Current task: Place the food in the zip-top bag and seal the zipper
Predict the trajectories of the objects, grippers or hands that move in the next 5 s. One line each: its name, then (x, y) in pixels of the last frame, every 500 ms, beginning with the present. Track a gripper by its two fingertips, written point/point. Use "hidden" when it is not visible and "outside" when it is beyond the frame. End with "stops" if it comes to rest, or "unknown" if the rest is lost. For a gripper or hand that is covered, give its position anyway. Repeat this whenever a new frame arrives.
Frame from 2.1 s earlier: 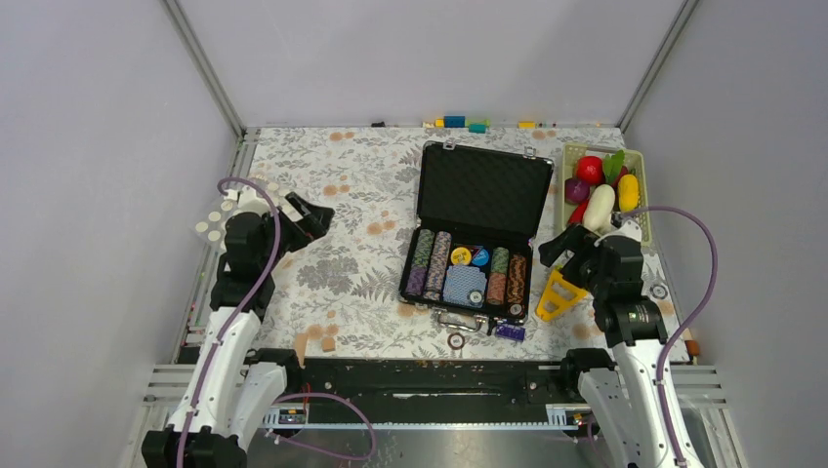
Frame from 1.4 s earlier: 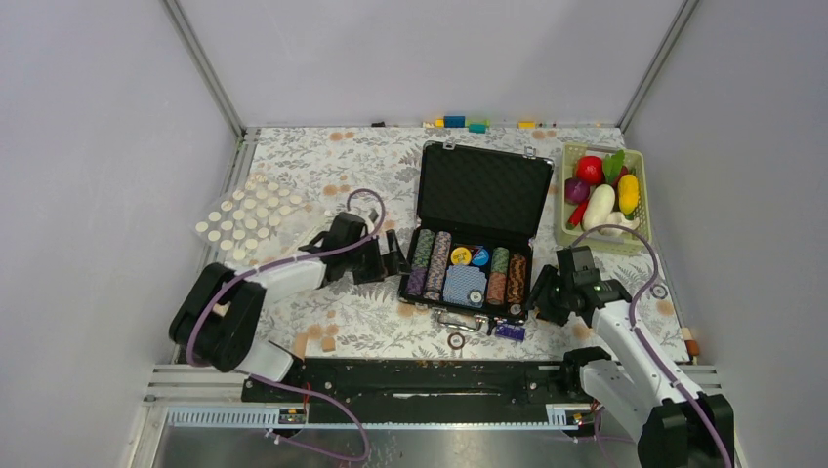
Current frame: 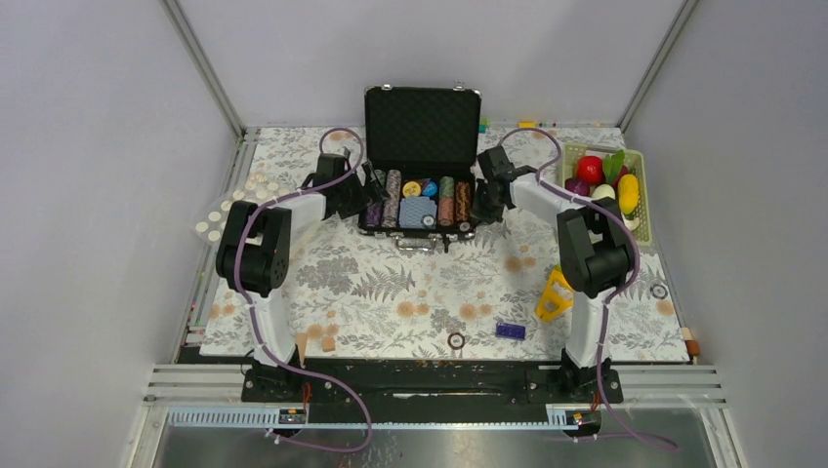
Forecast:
clear dotted zip-top bag: (255, 221) (255, 221) (255, 221) (255, 222) (259, 229) (278, 260) (332, 318) (338, 318) (339, 318) (338, 317) (358, 300)
robot's left gripper: (366, 210)/(391, 197) (352, 201)/(380, 189) (289, 243)/(321, 221) (282, 251)/(314, 232) (292, 241)/(317, 219) (335, 262)/(360, 242) (384, 297)/(413, 285) (391, 277)/(426, 271) (374, 288)/(404, 288) (387, 296)/(388, 296) (404, 279)/(405, 280)
robot's right gripper: (472, 223)/(472, 223) (460, 191)/(489, 200) (521, 237)/(554, 247) (521, 247)/(556, 258) (525, 245)/(560, 256) (526, 245)/(560, 256) (525, 249)/(560, 260) (525, 248)/(560, 260) (523, 252)/(558, 263) (524, 252)/(559, 263) (504, 248)/(537, 254)

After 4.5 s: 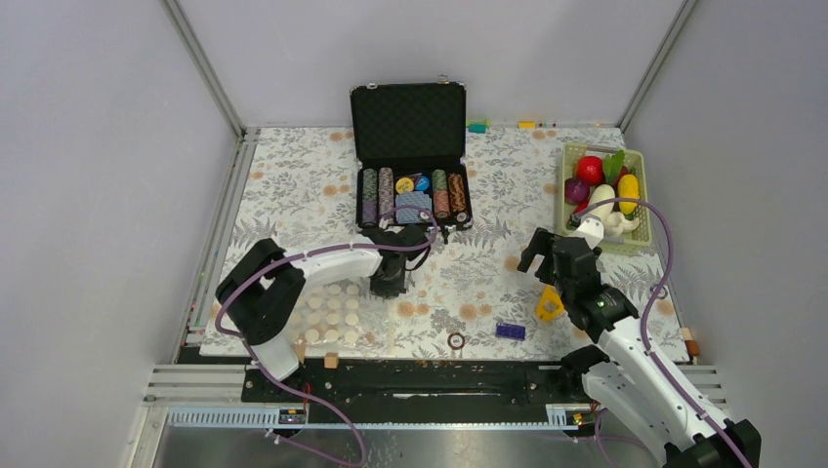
clear dotted zip-top bag: (338, 317) (359, 299) (374, 287) (379, 287) (391, 281) (408, 273) (411, 279) (408, 282) (406, 276) (404, 272) (405, 266)
robot's left gripper: (387, 296)/(388, 296) (407, 277)/(407, 277) (414, 272)/(415, 272) (416, 275)/(416, 275) (392, 261)/(392, 261) (348, 256)/(352, 256) (375, 264)/(409, 270) (403, 267)/(411, 269) (370, 248)/(371, 248) (396, 250)/(397, 250) (399, 244)/(400, 244)
robot's right gripper: (524, 252)/(559, 263) (498, 248)/(530, 252) (435, 269)/(459, 260) (421, 262)/(448, 258) (433, 264)/(435, 264) (457, 252)/(457, 252) (449, 261)/(449, 261) (448, 261)/(448, 261) (461, 242)/(461, 242) (454, 243)/(488, 235) (535, 189)/(569, 199)

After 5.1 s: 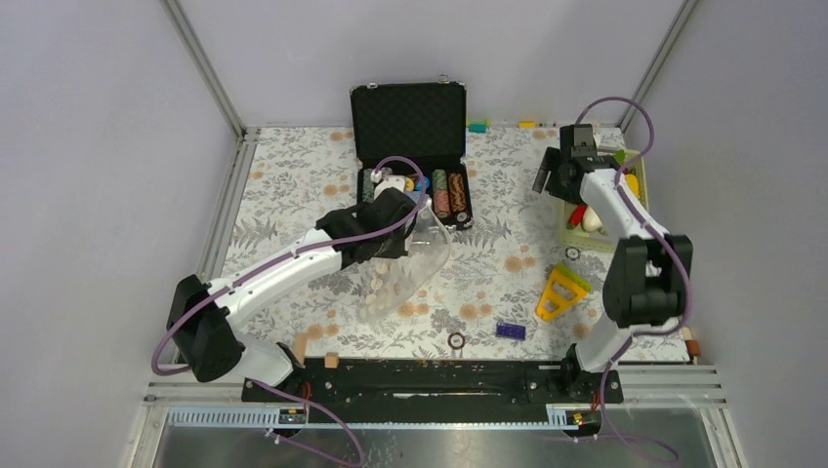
pale green basket: (604, 197) (574, 206) (544, 219) (537, 228) stops
white radish with green leaves: (603, 194) (573, 202) (543, 213) (535, 227) (534, 229) (534, 230) (536, 224) (495, 206) (440, 201) (417, 231) (400, 259)
yellow oblong vegetable: (627, 193) (599, 199) (570, 209) hidden (560, 225) (560, 225) (559, 226) hidden (559, 222) stops
red chili pepper: (580, 212) hidden hidden (512, 247) (512, 247) (512, 247) (513, 249) (514, 249) hidden hidden (520, 247)
dark red sweet potato: hidden hidden (559, 194) hidden hidden hidden hidden hidden (543, 207) stops
yellow triangular toy with green base: (561, 293) (561, 298) (560, 308) (559, 321) stops
robot's right gripper: (540, 190)/(569, 200) (541, 216)/(549, 218) (502, 257)/(507, 257) (492, 241)/(529, 245) (521, 226)/(548, 232) (523, 226)/(548, 234) (529, 230)/(549, 237) (487, 204)/(508, 201) (409, 206)/(425, 191) (407, 236)/(422, 223) (401, 246)/(425, 226)

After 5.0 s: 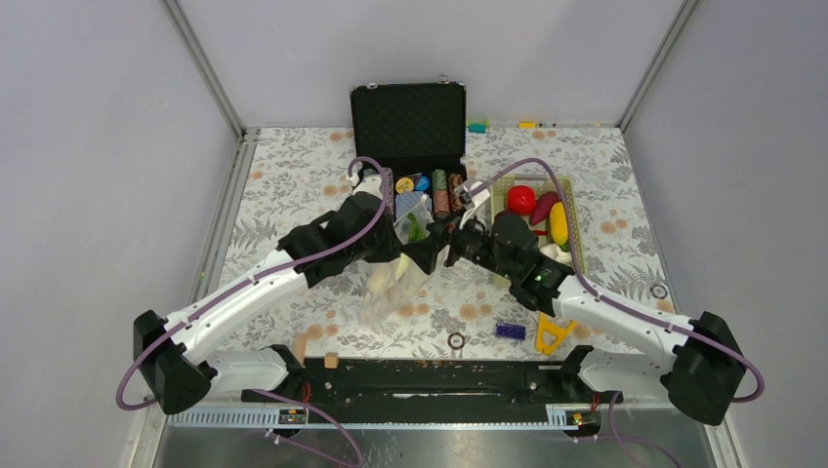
purple onion: hidden hidden (507, 225) (505, 226) (505, 225) (516, 217) (466, 232) (432, 249) (411, 269) (382, 292) (374, 299)
robot's right gripper: (402, 246)/(426, 226) (468, 216)/(504, 218) (501, 213)/(533, 226) (496, 217)/(524, 230) (496, 221)/(520, 233) (505, 215)/(530, 226) (465, 224)/(488, 223) (417, 260)/(436, 248) (417, 258)/(443, 243) (441, 237)/(475, 230) (502, 189)/(537, 199)

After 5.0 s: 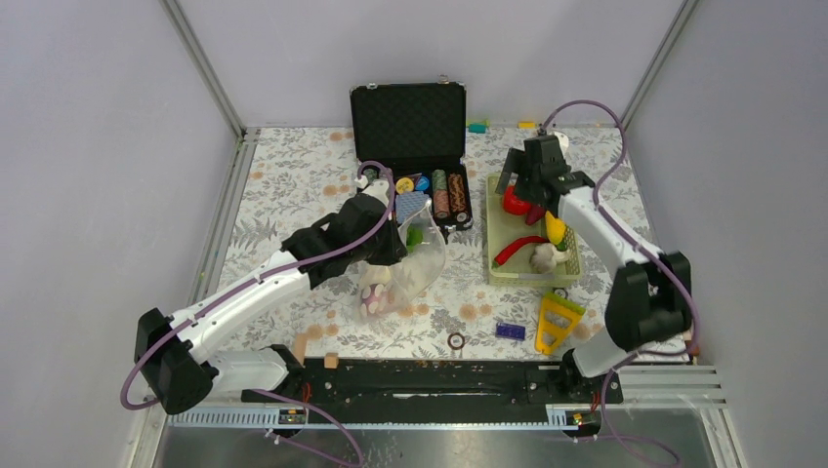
red tomato: (517, 199) (517, 200) (516, 201) (525, 192) (471, 204) (428, 236) (400, 269) (393, 277) stops
dark red sweet potato: (538, 208) (538, 209) (538, 209) (528, 208) (518, 200) hidden hidden hidden (512, 198) stops
robot's right gripper: (504, 187)/(538, 197) (501, 193)/(534, 199) (502, 201)/(531, 207) (514, 200)/(541, 206) (484, 198)/(508, 199) (418, 253)/(435, 240) (419, 258)/(442, 241) (437, 235)/(469, 224) (494, 205)/(530, 204) (521, 214)/(556, 215) (525, 223)/(557, 224)

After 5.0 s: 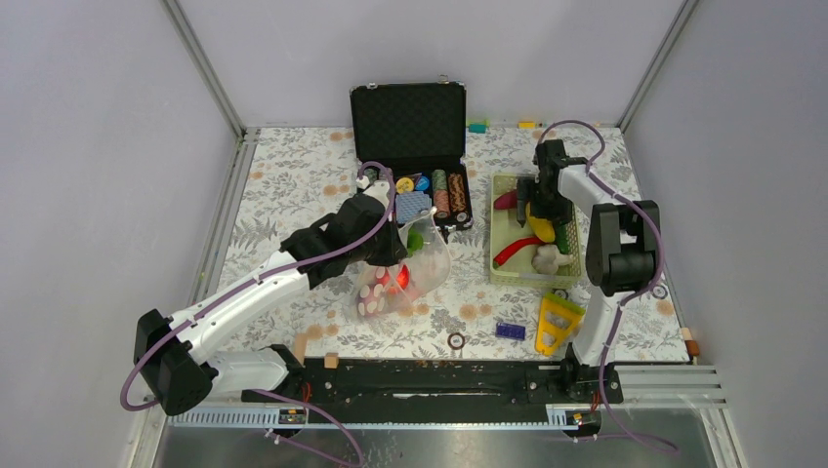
clear dotted zip-top bag: (402, 265) (406, 266) (409, 266) (410, 268) (411, 270) (414, 271) stops
purple onion: (371, 300) (375, 304) (379, 304) stops
red tomato: (393, 277) (397, 279) (400, 278) (405, 277) stops
yellow oblong vegetable: (540, 222) (538, 220) (536, 212) (452, 236) (435, 262) (439, 268) stops
robot's right gripper: (523, 225)/(554, 226) (529, 227)/(548, 228) (533, 221)/(552, 224) (437, 255)/(448, 246) (408, 254)/(429, 241) (413, 247)/(443, 233) (475, 215)/(512, 219) (500, 233)/(532, 249) (504, 227)/(532, 247) (512, 233)/(534, 249) (518, 239)/(529, 246)

